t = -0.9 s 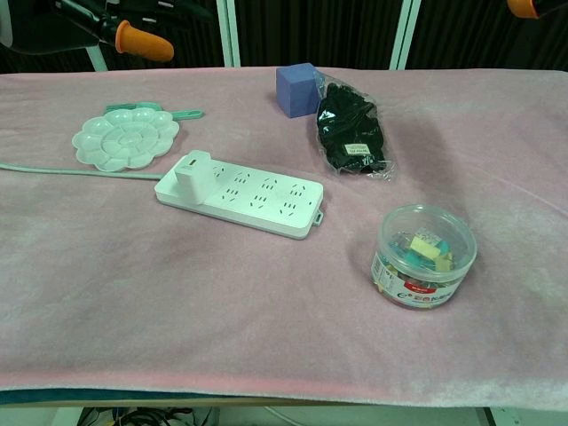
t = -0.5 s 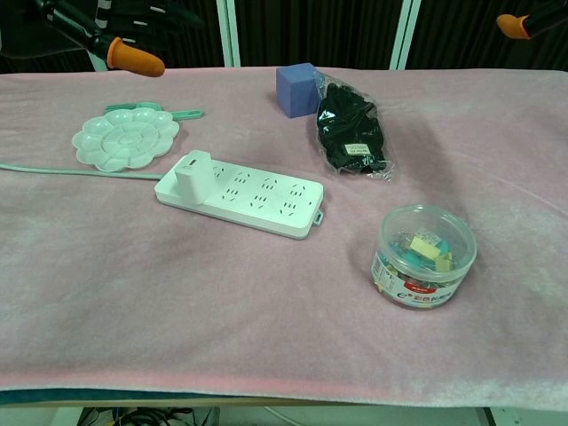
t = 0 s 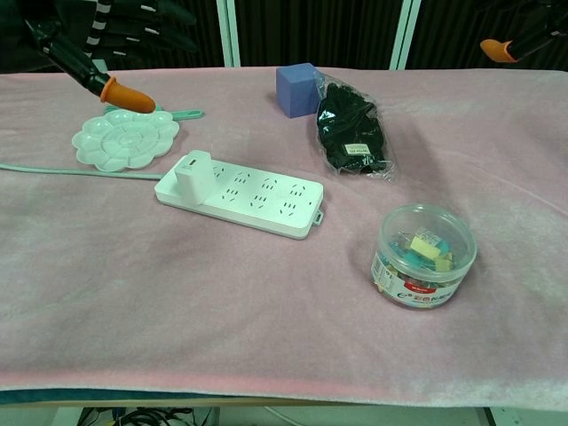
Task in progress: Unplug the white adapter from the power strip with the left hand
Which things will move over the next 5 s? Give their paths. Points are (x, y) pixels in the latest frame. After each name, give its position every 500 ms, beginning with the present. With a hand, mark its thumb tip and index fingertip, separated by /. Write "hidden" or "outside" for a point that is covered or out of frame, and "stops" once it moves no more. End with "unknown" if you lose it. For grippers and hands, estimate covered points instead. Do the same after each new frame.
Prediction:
left robot hand: (153, 106)/(196, 48) (141, 139)/(183, 61) (106, 181)/(152, 89) (97, 192)/(141, 101) (114, 203)/(157, 116) (136, 209)/(177, 125) (160, 208)/(194, 135) (185, 217)/(217, 154) (191, 214)/(214, 168) (199, 209)/(216, 171) (200, 208)/(216, 179)
right robot hand: (483, 44)/(458, 0) (440, 68)/(414, 28) (385, 135)/(347, 99) (335, 180)/(299, 147) (304, 197)/(270, 164) (302, 213)/(268, 181) (305, 226)/(272, 194) (307, 228)/(273, 195) (310, 227)/(277, 195) (313, 226)/(280, 194) (317, 225)/(283, 193)

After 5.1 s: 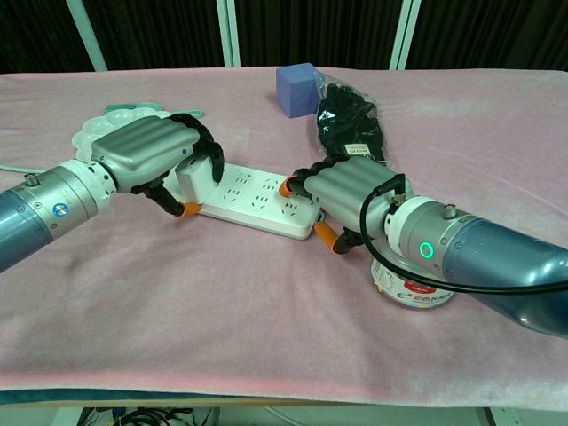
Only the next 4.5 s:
white power adapter: (196, 178) (197, 175) (197, 170) (194, 158) (201, 124) (88, 130) (33, 205) hidden hidden hidden
left robot hand: (200, 208)/(217, 180) (200, 204)/(217, 179) (197, 199)/(217, 177) (194, 188)/(216, 167) (210, 156)/(223, 128) (99, 164)/(116, 133) (21, 234)/(61, 162) (25, 217)/(55, 128) outside outside
right robot hand: (318, 225)/(284, 193) (317, 225)/(283, 193) (319, 227)/(282, 193) (319, 228)/(280, 194) (319, 233)/(279, 198) (315, 197)/(296, 190) (380, 121)/(358, 85) (497, 59)/(484, 0) outside outside

